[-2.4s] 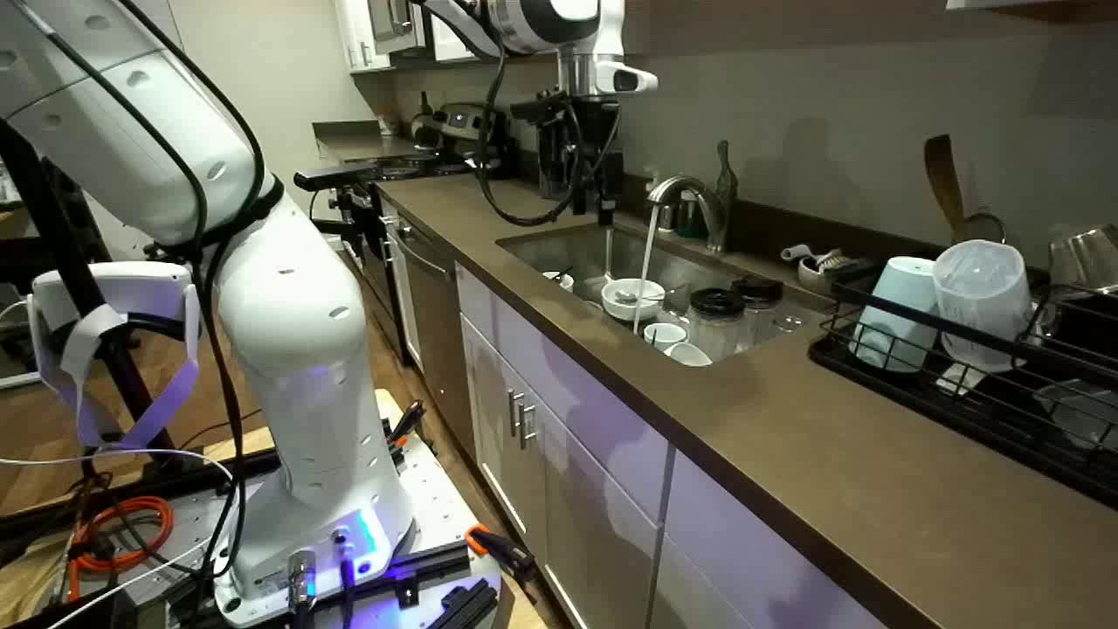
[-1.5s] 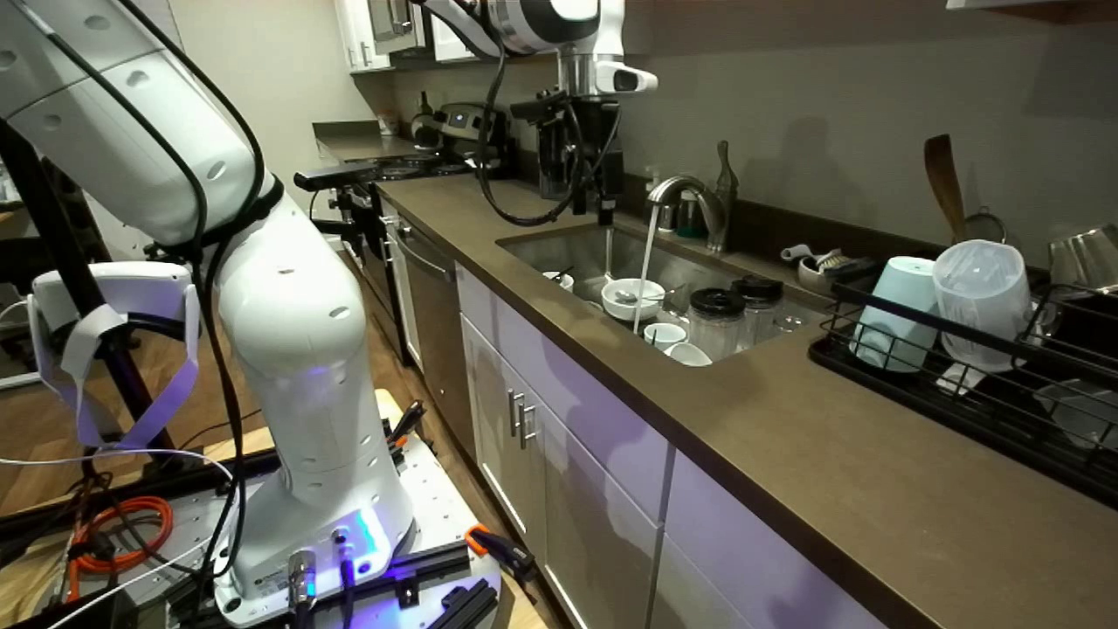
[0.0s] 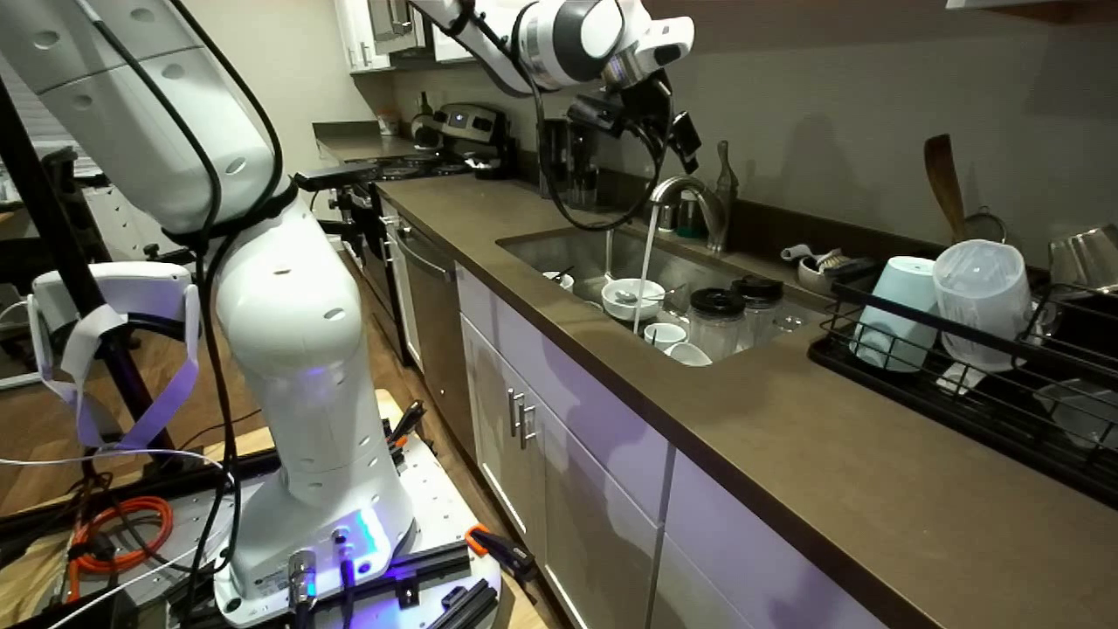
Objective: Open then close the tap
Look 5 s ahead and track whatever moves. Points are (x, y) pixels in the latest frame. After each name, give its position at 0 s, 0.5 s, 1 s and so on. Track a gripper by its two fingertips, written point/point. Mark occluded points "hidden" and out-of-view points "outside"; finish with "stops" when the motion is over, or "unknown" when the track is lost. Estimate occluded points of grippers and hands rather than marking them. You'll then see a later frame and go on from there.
gripper: (691, 170)/(661, 157) (727, 155)/(694, 140) (729, 148)/(696, 134) (761, 97)/(722, 84) (757, 79)/(717, 67) (760, 91)/(719, 81) (736, 121)/(700, 112) (721, 122)/(698, 117) (725, 117)/(720, 117) (735, 117)/(733, 117) (735, 119)/(734, 119)

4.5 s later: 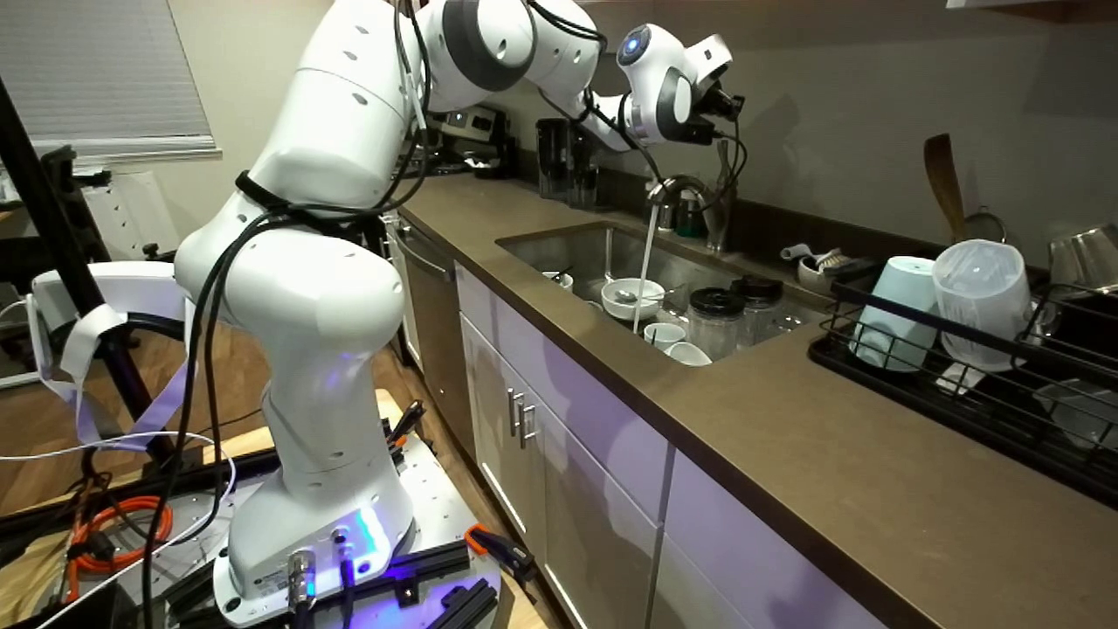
gripper: (735, 117)/(733, 117) (735, 120)/(734, 120) (740, 135)/(739, 135) (749, 134)/(748, 134) (737, 137)/(736, 136) (734, 141)/(733, 141) (742, 143)/(741, 143) (743, 144)/(742, 144) (744, 134)/(744, 134) (731, 134)/(730, 134) (731, 138)/(730, 138)

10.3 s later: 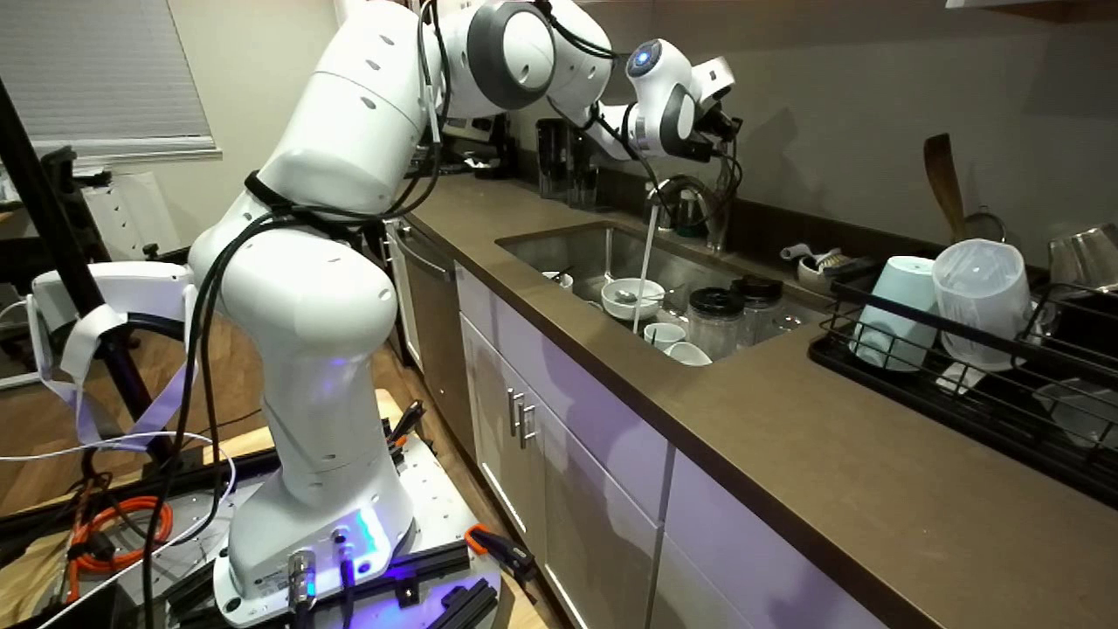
gripper: (730, 138)/(730, 137) (731, 138)/(730, 138) (732, 138)/(731, 138) (730, 140)/(728, 140) (728, 141)/(727, 141) (727, 143)/(725, 142) (723, 148)/(722, 148) (722, 149)/(721, 149) (741, 153)/(740, 153) (750, 144)/(749, 144) (753, 139)/(752, 138)

